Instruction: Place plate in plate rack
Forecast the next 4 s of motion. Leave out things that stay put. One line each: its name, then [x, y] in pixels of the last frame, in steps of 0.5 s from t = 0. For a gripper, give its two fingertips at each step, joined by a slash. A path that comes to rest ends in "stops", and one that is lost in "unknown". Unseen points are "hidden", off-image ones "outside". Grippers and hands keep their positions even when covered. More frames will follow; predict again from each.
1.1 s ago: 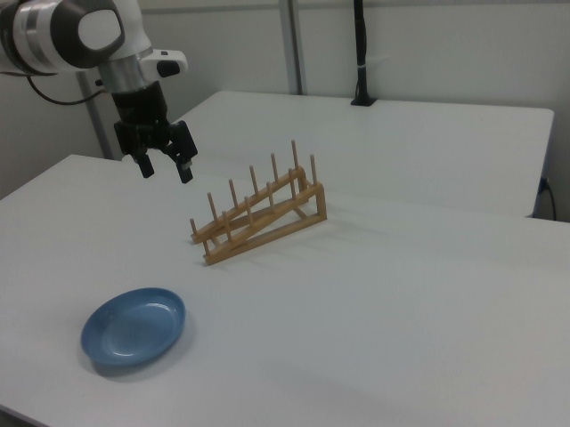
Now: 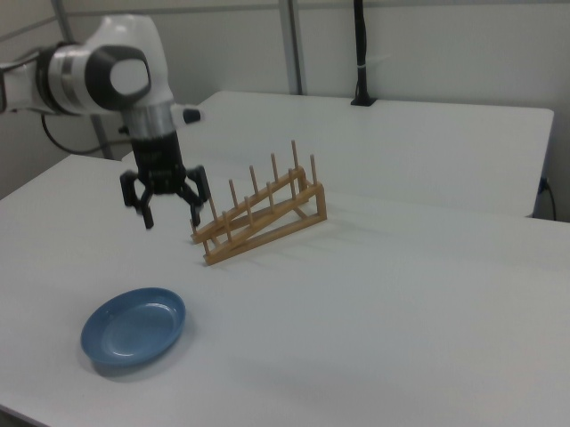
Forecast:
blue plate: [134, 327] [140, 312] [146, 296] [153, 279] [191, 212] [229, 145] [247, 135] [256, 154] [256, 171]
gripper: [196, 225]/[153, 227] [200, 307]/[172, 310] [185, 322]/[183, 322] [200, 265]/[197, 265] [220, 170]/[218, 170] [255, 115]/[254, 115] [275, 139]/[273, 139] [278, 147]/[276, 148] [271, 149]/[257, 154]

